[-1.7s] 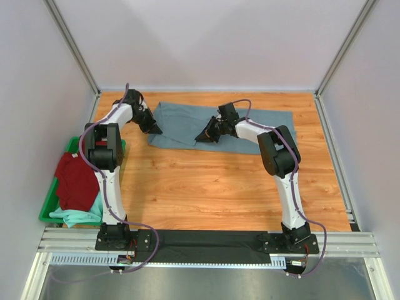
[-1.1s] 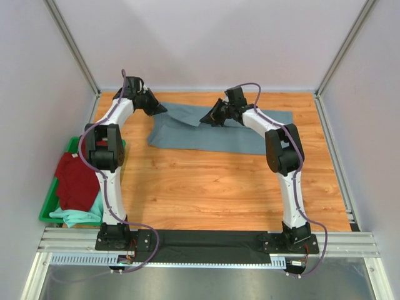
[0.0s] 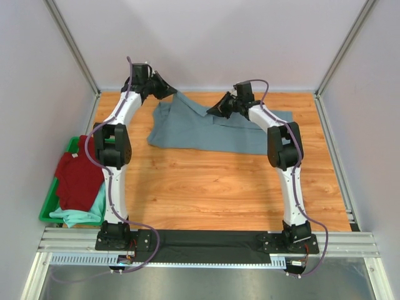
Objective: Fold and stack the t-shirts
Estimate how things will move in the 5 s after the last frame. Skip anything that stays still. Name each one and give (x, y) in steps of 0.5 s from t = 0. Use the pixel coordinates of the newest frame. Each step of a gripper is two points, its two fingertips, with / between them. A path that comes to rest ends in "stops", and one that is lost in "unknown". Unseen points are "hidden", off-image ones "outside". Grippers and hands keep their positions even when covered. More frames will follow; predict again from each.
grey-blue t-shirt: (219, 128) (219, 127) (219, 127) (219, 127) (221, 129) (222, 129) (222, 129) (222, 129) (222, 129) (223, 131) (224, 135)
robot's left gripper: (176, 91)/(176, 91) (175, 89)/(175, 89) (175, 92)/(175, 92) (175, 92)/(175, 92) (174, 107)/(174, 107) (169, 117)/(169, 117) (165, 125)/(165, 125) (157, 133)/(162, 129) (166, 138)/(171, 135) (167, 136)/(171, 132) (161, 125)/(166, 122)
robot's right gripper: (208, 112)/(208, 112) (208, 114)/(208, 114) (210, 111)/(210, 111) (209, 111)/(209, 111) (210, 116)/(210, 116) (210, 123)/(210, 123) (208, 131)/(208, 131) (211, 138)/(216, 141) (228, 120)/(240, 125) (254, 122)/(269, 123) (257, 141)/(273, 144)

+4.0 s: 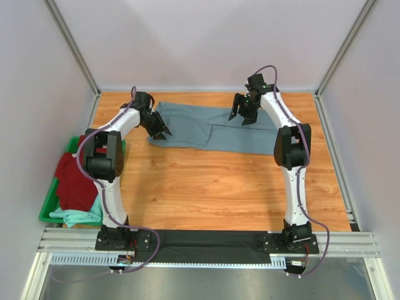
grey-blue t-shirt: (222, 129) (223, 131) (225, 137) (217, 158) (214, 163) (208, 163) (201, 163) (195, 163) stops
robot's left gripper: (167, 138)/(171, 134) (167, 135)/(171, 132) (161, 125)/(166, 122) (158, 113)/(165, 111) (178, 116)/(186, 112) (188, 127)/(193, 122) (197, 118)/(202, 115) (195, 114)/(202, 111) (159, 152)/(165, 151) (151, 211)/(157, 207) (155, 221)/(161, 216)
robot's right gripper: (231, 120)/(243, 125) (255, 123)/(270, 123) (257, 144)/(273, 147) (233, 182)/(251, 186) (225, 167)/(244, 162) (224, 177)/(243, 171) (201, 183)/(222, 183) (189, 179)/(209, 182) (216, 203)/(232, 204) (219, 216)/(226, 218) (215, 218)/(222, 221)

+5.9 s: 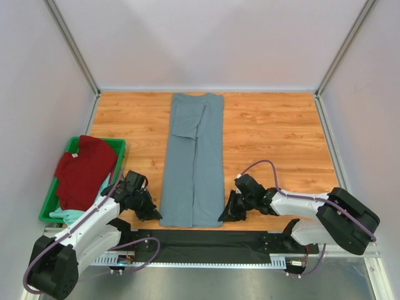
grey-blue t-shirt: (194, 163) (195, 144) (195, 139) (196, 136) (196, 135) (196, 135) (196, 135) (194, 141) (193, 145) (200, 160) (204, 167)
robot's left gripper: (161, 217)/(161, 217) (167, 166)/(167, 166) (169, 147)/(169, 147) (171, 142)/(171, 142) (172, 137)/(172, 137) (161, 137)/(165, 133) (175, 160)/(176, 159) (170, 181)/(170, 180) (178, 167)/(180, 166) (175, 195)/(179, 194) (173, 166)/(179, 166)
robot's right gripper: (219, 220)/(219, 220) (213, 169)/(213, 169) (216, 153)/(216, 153) (217, 147)/(217, 147) (218, 141)/(218, 141) (224, 132)/(233, 138) (210, 162)/(211, 163) (223, 180)/(223, 180) (211, 164)/(213, 166) (227, 194)/(232, 197) (227, 164)/(236, 166)

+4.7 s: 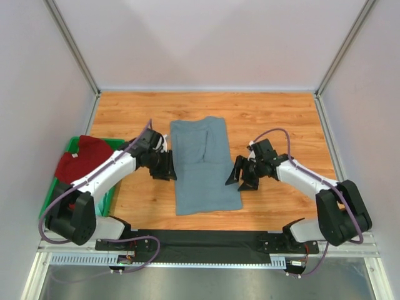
robot's left gripper: (170, 179)/(176, 178) (173, 168)/(182, 167) (174, 169)/(182, 168) (176, 168)/(181, 167) (176, 168)/(176, 168) (165, 165)/(173, 164) (185, 194)/(187, 194) (190, 198)/(195, 197) (185, 211)/(190, 210) (169, 214)/(177, 209) (159, 217)/(169, 210)
robot's right gripper: (226, 184)/(237, 189) (228, 167)/(236, 169) (228, 167)/(236, 169) (228, 165)/(235, 166) (231, 164)/(231, 164) (232, 161)/(240, 162) (230, 187)/(231, 187) (220, 198)/(222, 198) (215, 217)/(217, 217) (231, 202)/(245, 206) (235, 207)/(244, 211)

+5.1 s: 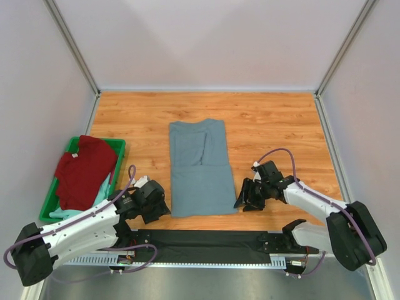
grey-blue t-shirt: (201, 169) (201, 169) (201, 169) (201, 169) (201, 169) (201, 170) (202, 171) (201, 169) (199, 155) (198, 145) (199, 142)
robot's left gripper: (158, 217)/(169, 211) (169, 209)/(180, 205) (171, 206)/(182, 202) (172, 205)/(182, 201) (164, 205)/(174, 201) (174, 200)/(182, 196) (176, 200)/(176, 200) (174, 202)/(174, 202) (171, 162)/(171, 162) (174, 143)/(174, 143) (167, 131)/(174, 127)
robot's right gripper: (234, 207)/(242, 210) (230, 205)/(237, 208) (230, 200)/(238, 202) (228, 198)/(236, 200) (225, 197)/(232, 199) (223, 197)/(229, 199) (227, 199)/(227, 199) (230, 200)/(230, 200) (224, 162)/(224, 162) (221, 141)/(221, 141) (222, 126)/(228, 130)

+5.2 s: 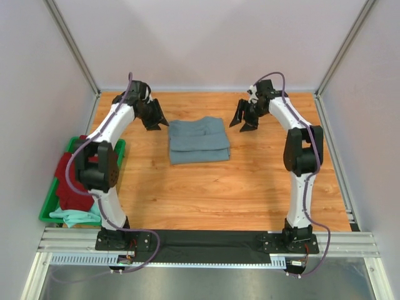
grey-blue t-shirt: (199, 141) (199, 141) (198, 141) (198, 141) (198, 141) (198, 140) (198, 138) (197, 137) (196, 133) (195, 130) (194, 127)
robot's left gripper: (162, 129)/(169, 125) (184, 158)/(191, 156) (184, 148)/(191, 146) (158, 107)/(165, 103) (168, 129)/(175, 125) (166, 128)/(172, 125) (169, 124)/(170, 124) (167, 121)/(167, 121) (155, 116)/(162, 113) (154, 123)/(163, 118) (154, 155)/(161, 151)
robot's right gripper: (230, 127)/(239, 131) (218, 155)/(225, 155) (214, 149)/(221, 149) (205, 106)/(214, 106) (210, 124)/(222, 124) (217, 124)/(226, 124) (217, 119)/(221, 119) (220, 113)/(221, 113) (220, 110)/(231, 111) (218, 103)/(231, 105) (215, 111)/(224, 114)

